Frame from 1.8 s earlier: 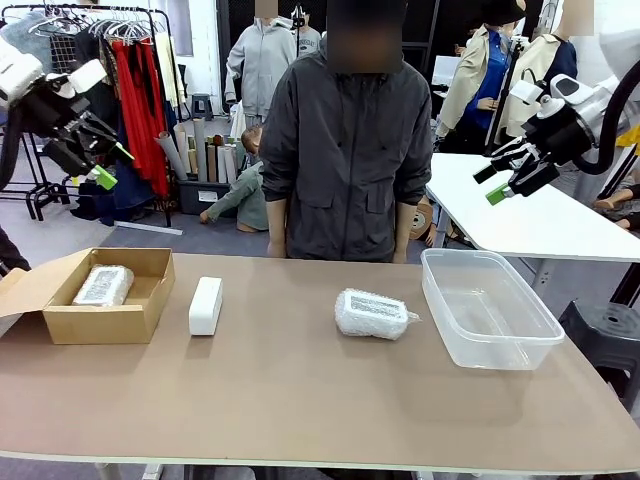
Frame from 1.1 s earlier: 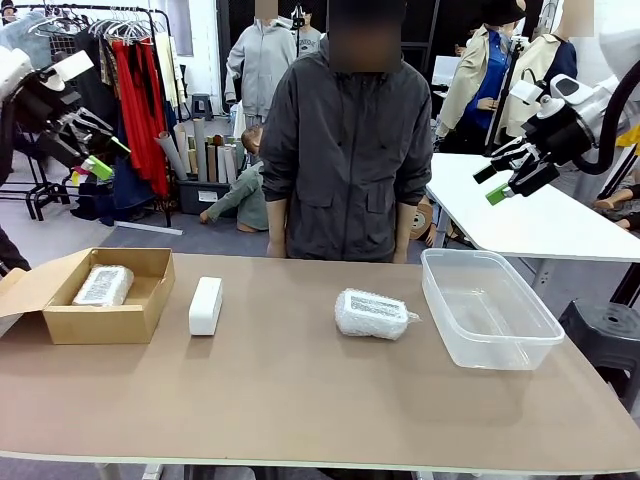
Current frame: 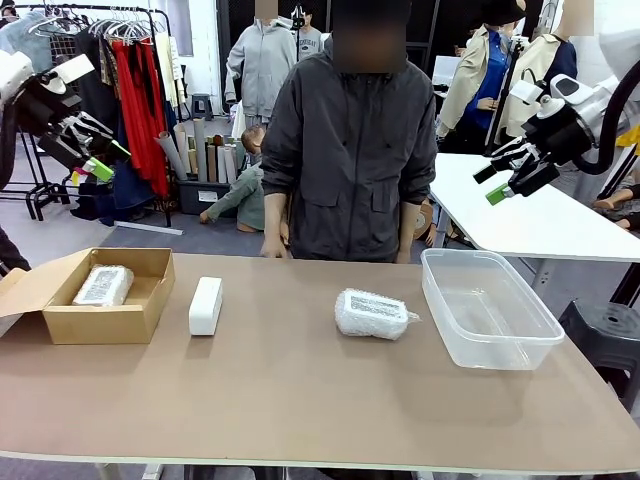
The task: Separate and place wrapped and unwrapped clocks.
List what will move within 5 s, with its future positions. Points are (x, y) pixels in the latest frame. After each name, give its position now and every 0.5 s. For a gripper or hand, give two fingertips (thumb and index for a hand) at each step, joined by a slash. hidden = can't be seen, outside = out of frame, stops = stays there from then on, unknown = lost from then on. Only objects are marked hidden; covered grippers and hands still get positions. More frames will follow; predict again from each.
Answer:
hand on the left: (285, 260)/(272, 272) (246, 222)/(249, 224) (238, 243)/(220, 262) (238, 242)/(221, 259) (238, 239)/(223, 256) (239, 237)/(226, 254) stops
hand on the right: (397, 274)/(400, 285) (397, 272)/(400, 283) (396, 272)/(399, 283) (392, 273)/(395, 284) (386, 273)/(389, 284) (379, 272)/(382, 283) (374, 272)/(377, 283) (370, 273)/(373, 284) stops
robot's right gripper: (478, 181)/(489, 199) (478, 181)/(489, 199) (478, 181)/(489, 199) (478, 181)/(489, 199) (478, 181)/(489, 199) (478, 181)/(489, 199) (478, 181)/(489, 199) (478, 181)/(489, 199) (478, 181)/(489, 199) (443, 193)/(451, 210) (377, 219)/(374, 235)

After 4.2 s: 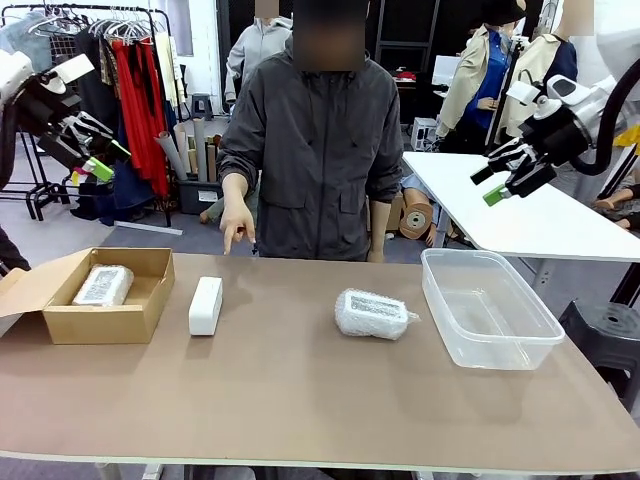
hand on the left: (238, 238)/(226, 255) (239, 239)/(228, 256) (241, 240)/(230, 257) (241, 240)/(230, 257) (240, 240)/(229, 258) (241, 239)/(230, 257) (239, 238)/(227, 256) (239, 237)/(227, 254) (245, 237)/(235, 251) (249, 239)/(240, 251) (250, 240)/(241, 251)
robot's right gripper: (474, 183)/(485, 200) (414, 202)/(420, 219) (356, 229)/(348, 243) (315, 227)/(297, 238) (300, 220)/(281, 234) (297, 223)/(277, 236) (278, 229)/(254, 241) (222, 243)/(185, 252) (219, 261)/(175, 270) (226, 270)/(183, 276) (226, 270)/(183, 275)

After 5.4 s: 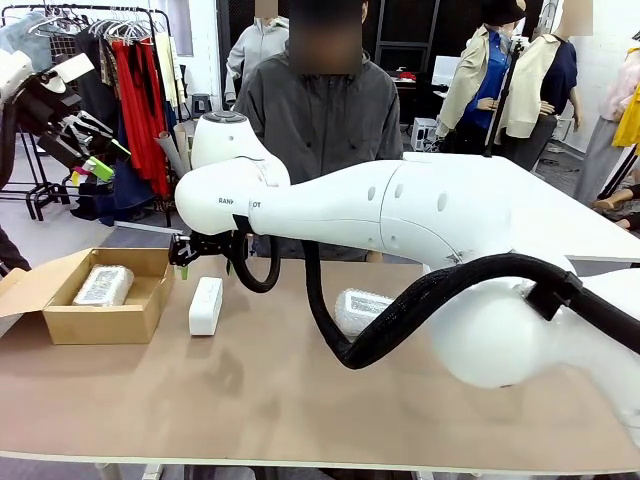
white digital clock: (206, 306) (206, 306) (206, 306) (206, 306) (210, 307) (209, 304) (210, 278) (222, 235) (275, 185) (307, 152) (313, 158)
hand on the left: (250, 240)/(241, 251) (249, 240)/(240, 251) (248, 239)/(239, 251) (248, 239)/(239, 251) (248, 239)/(239, 251) (250, 237)/(242, 250) (281, 239)/(270, 249) (264, 262)/(254, 273) (275, 266)/(268, 278) (281, 267)/(275, 279) (282, 266)/(277, 278)
hand on the right: (368, 275)/(371, 286) (368, 275)/(371, 286) (368, 275)/(371, 286) (368, 275)/(371, 286) (368, 275)/(371, 286) (368, 275)/(371, 286) (369, 275)/(372, 286) (375, 274)/(378, 285) (382, 272)/(385, 283) (388, 273)/(391, 284) (388, 274)/(391, 285)
robot's right gripper: (229, 273)/(186, 275) (228, 291)/(186, 284) (231, 306)/(190, 299) (231, 314)/(191, 307) (224, 317)/(198, 313) (222, 315)/(200, 312) (225, 288)/(201, 286) (239, 242)/(211, 240) (292, 194)/(259, 193) (323, 163)/(291, 160) (328, 169)/(296, 166)

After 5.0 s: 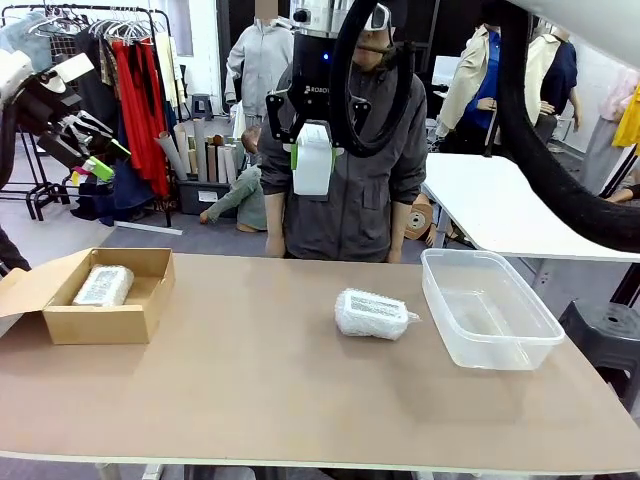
white digital clock: (313, 158) (312, 158) (312, 158) (312, 158) (328, 160) (404, 189) (478, 239) (505, 257) (496, 256) (477, 252) (464, 251)
robot's right gripper: (328, 169)/(296, 166) (328, 169)/(296, 166) (328, 169)/(296, 166) (328, 169)/(296, 166) (349, 170)/(319, 168) (427, 198)/(401, 199) (508, 254)/(481, 255) (526, 268)/(498, 266) (522, 268)/(495, 267) (492, 262)/(467, 259) (477, 258)/(454, 254)

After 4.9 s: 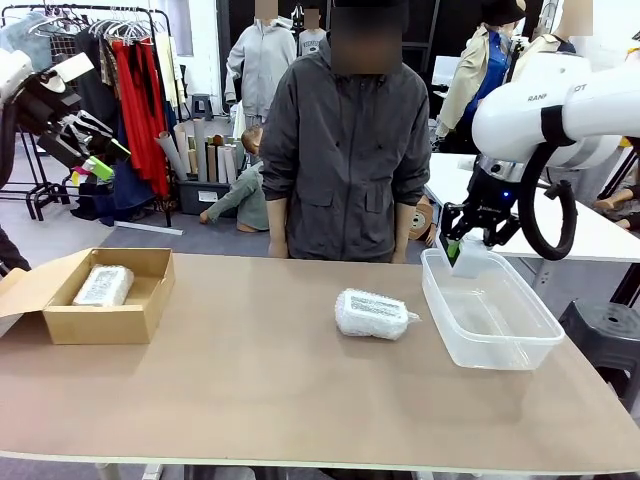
white digital clock: (462, 249) (473, 256) (485, 267) (491, 280) (488, 291) (486, 302) (484, 308) stops
robot's right gripper: (477, 258)/(454, 254) (483, 262)/(460, 257) (504, 279)/(481, 275) (507, 285)/(484, 281) (503, 297)/(481, 294) (503, 312)/(480, 310) (498, 317)/(476, 315) (504, 316)/(472, 313) (513, 305)/(472, 301) (520, 293)/(478, 290) (520, 297)/(478, 294)

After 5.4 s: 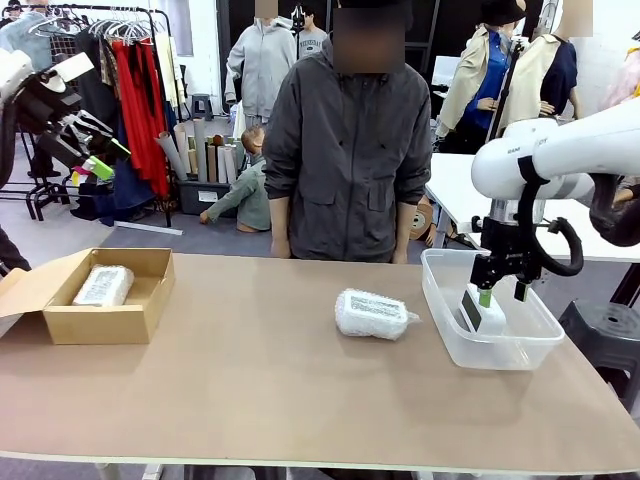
hand on the left: (287, 268)/(282, 280) (288, 268)/(283, 280) (288, 268)/(283, 280) (286, 268)/(281, 280) (286, 268)/(281, 280) (285, 268)/(280, 280) (285, 268)/(280, 280) (286, 268)/(281, 280) (284, 269)/(279, 281) (277, 270)/(271, 282) (270, 271)/(264, 283)
hand on the right: (394, 274)/(397, 285) (395, 274)/(398, 285) (395, 274)/(398, 285) (393, 274)/(396, 285) (393, 274)/(396, 285) (392, 275)/(395, 286) (392, 275)/(395, 286) (393, 275)/(396, 286) (394, 272)/(398, 283) (401, 264)/(406, 271) (408, 255)/(415, 260)
robot's right gripper: (521, 299)/(488, 304) (512, 271)/(504, 278) (478, 246)/(491, 255) (477, 245)/(490, 253) (476, 243)/(490, 253) (463, 225)/(476, 240) (454, 205)/(466, 221) (462, 196)/(472, 210) stops

